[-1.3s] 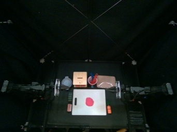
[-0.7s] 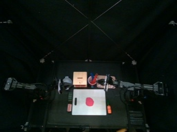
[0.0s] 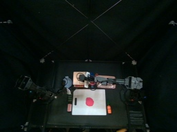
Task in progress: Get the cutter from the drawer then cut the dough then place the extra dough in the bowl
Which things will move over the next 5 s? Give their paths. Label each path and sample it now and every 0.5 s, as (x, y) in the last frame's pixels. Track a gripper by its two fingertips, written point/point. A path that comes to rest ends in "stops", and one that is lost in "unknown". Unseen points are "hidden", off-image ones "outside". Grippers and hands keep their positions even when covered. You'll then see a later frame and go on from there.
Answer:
left gripper: (76, 89)/(74, 86) (80, 89)/(75, 89) (80, 89)/(76, 88) (80, 88)/(77, 88) (81, 87)/(78, 87) (81, 87)/(79, 87) (81, 87)/(79, 87) (80, 87)/(79, 87) (80, 87)/(79, 87) (80, 88)/(79, 88) (81, 89)/(80, 89)

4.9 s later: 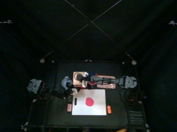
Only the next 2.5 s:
left gripper: (80, 89)/(79, 88) (81, 90)/(80, 90) (81, 91)/(80, 91) stops

